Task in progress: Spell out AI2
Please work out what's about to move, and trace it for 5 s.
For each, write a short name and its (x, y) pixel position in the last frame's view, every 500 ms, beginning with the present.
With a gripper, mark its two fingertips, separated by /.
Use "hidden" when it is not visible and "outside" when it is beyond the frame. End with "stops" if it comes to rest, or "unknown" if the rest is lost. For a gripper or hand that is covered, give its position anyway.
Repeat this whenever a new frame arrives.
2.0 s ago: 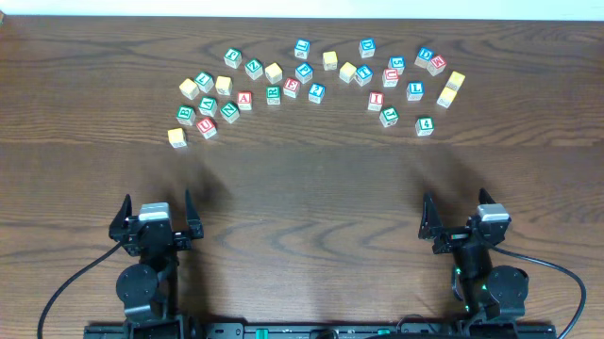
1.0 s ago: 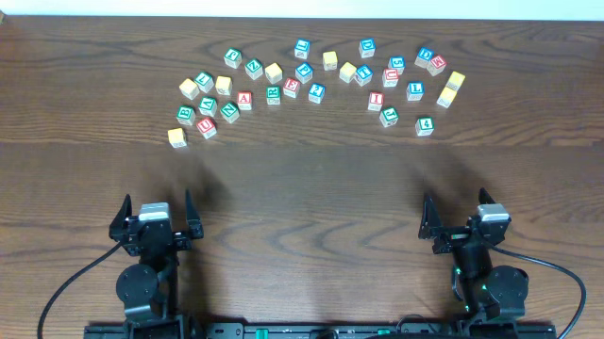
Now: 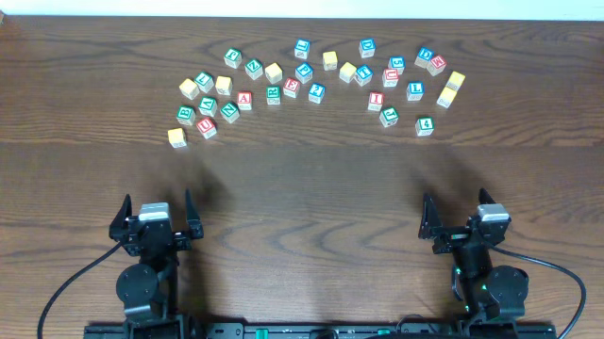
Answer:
robot's left gripper: (132, 196)/(186, 192) (132, 196)/(186, 192) (132, 196)/(186, 192) (132, 196)/(186, 192) (132, 196)/(186, 192) (137, 194)/(191, 191) (136, 153)/(191, 156) (128, 99)/(184, 103) (123, 80)/(178, 81) (142, 58)/(195, 63) (148, 77)/(199, 79)
robot's right gripper: (427, 194)/(477, 189) (427, 194)/(477, 189) (427, 194)/(477, 189) (427, 194)/(477, 189) (427, 194)/(477, 189) (427, 194)/(477, 189) (438, 189)/(491, 189) (446, 174)/(503, 172) (428, 115)/(481, 105) (421, 85)/(473, 76) (418, 89)/(468, 80)

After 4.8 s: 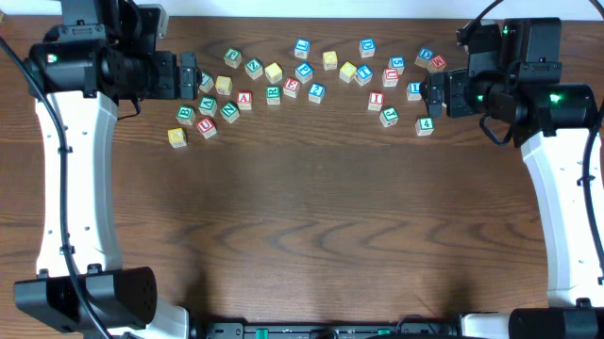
robot's left gripper: (147, 74)/(198, 77) (149, 74)/(200, 71) (180, 75)/(223, 69) (200, 82)/(240, 76) (217, 85)/(247, 81) (229, 96)/(257, 93) (232, 93)/(260, 91) (234, 93)/(260, 90) (238, 99)/(262, 96) (243, 98)/(257, 96) (244, 99)/(255, 98)

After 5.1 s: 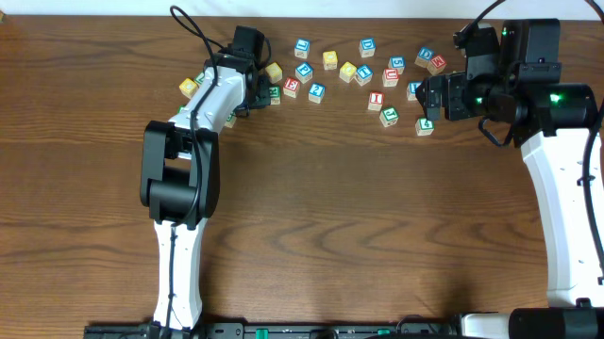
robot's left gripper: (244, 99)/(255, 98) (239, 86)/(250, 85) (276, 107)/(288, 108) (287, 137)/(298, 138) (288, 143)/(299, 144) (285, 143)/(303, 144) (272, 136)/(293, 137) (259, 90)/(285, 90) (200, 92)/(226, 87) (173, 92)/(199, 85) (172, 92)/(199, 86)
robot's right gripper: (417, 92)/(467, 83) (417, 92)/(466, 83) (417, 92)/(467, 83) (417, 92)/(467, 83) (417, 92)/(466, 83) (417, 92)/(466, 83) (417, 92)/(466, 83) (417, 88)/(467, 79) (411, 71)/(460, 60) (384, 45)/(430, 43) (363, 83)/(387, 84)

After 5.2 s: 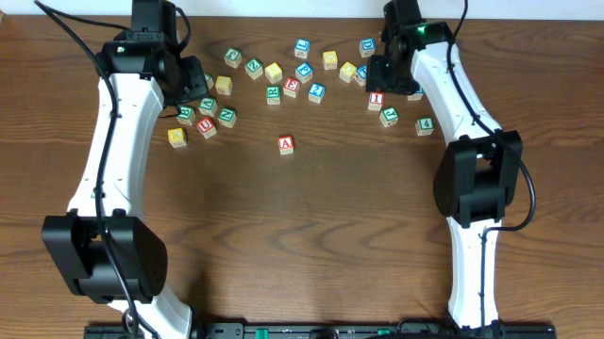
red letter I block: (376, 101) (376, 101) (372, 102) (350, 113) (333, 122) (324, 128) (315, 135) stops
robot's left gripper: (172, 92)/(199, 86) (172, 92)/(199, 86) (172, 92)/(199, 86) (172, 92)/(199, 86) (172, 92)/(199, 86) (172, 92)/(199, 86) (172, 92)/(199, 86) (172, 93)/(199, 86) (172, 93)/(199, 86) (160, 91)/(186, 84) (147, 95)/(174, 86)
robot's right gripper: (370, 85)/(393, 88) (367, 96)/(384, 98) (368, 97)/(375, 98) (358, 104)/(365, 105) (313, 125)/(321, 124) (300, 134)/(308, 132) (312, 131)/(320, 130) (312, 135)/(323, 134) (309, 129)/(327, 128) (280, 121)/(297, 117) (267, 130)/(285, 125)

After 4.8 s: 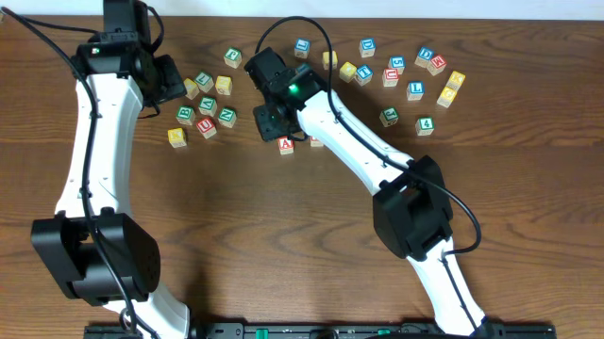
red letter A block: (286, 145) (286, 145) (288, 144) (290, 142) (296, 139) (301, 137) stops
robot's right gripper: (267, 129)/(285, 124) (272, 137)/(289, 132) (279, 141)/(291, 139) (283, 140)/(291, 138) (297, 131)/(305, 131) (296, 134)/(312, 134) (296, 103)/(313, 103) (306, 63)/(324, 65) (306, 78)/(326, 81) (310, 90)/(323, 92) (318, 91)/(326, 92)

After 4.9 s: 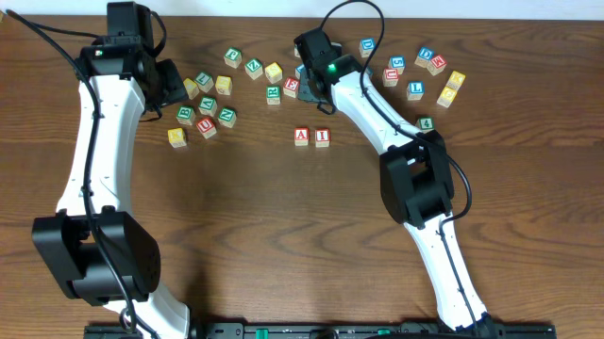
blue number 2 block: hidden hidden (343, 139) (340, 129) (336, 118) hidden hidden hidden hidden (331, 103) (331, 105)
robot's right gripper: (315, 90)/(324, 91) (337, 116)/(346, 115) (338, 141)/(348, 139) (334, 136)/(346, 135) (336, 133)/(343, 132) (327, 89)/(334, 88) (329, 96)/(338, 95) (324, 103)/(342, 100) (323, 94)/(337, 92) stops

